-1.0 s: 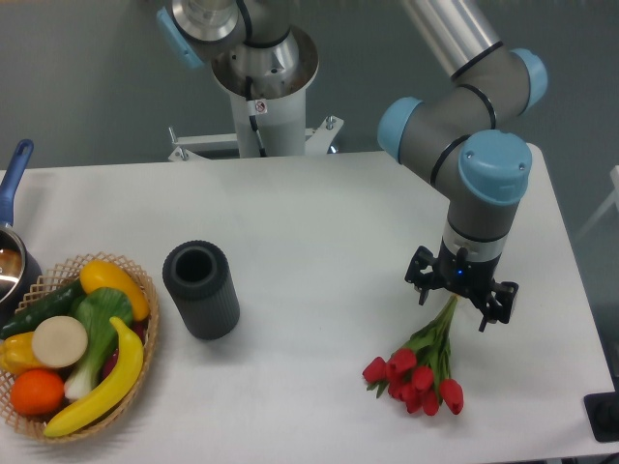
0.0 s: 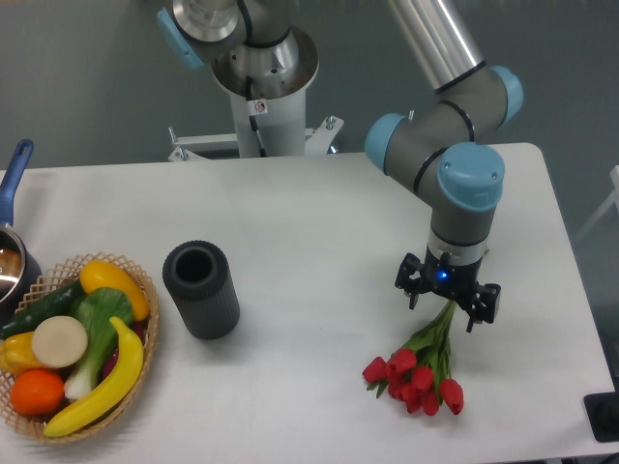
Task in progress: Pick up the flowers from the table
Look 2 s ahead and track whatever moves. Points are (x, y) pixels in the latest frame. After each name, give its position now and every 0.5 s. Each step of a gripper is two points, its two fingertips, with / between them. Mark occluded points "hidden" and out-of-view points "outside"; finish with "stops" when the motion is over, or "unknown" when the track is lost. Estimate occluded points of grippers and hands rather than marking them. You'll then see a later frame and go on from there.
gripper: (469, 327)/(416, 306) (454, 331)/(404, 308) (454, 339)/(407, 317) (435, 344)/(427, 341) (453, 344)/(452, 343)

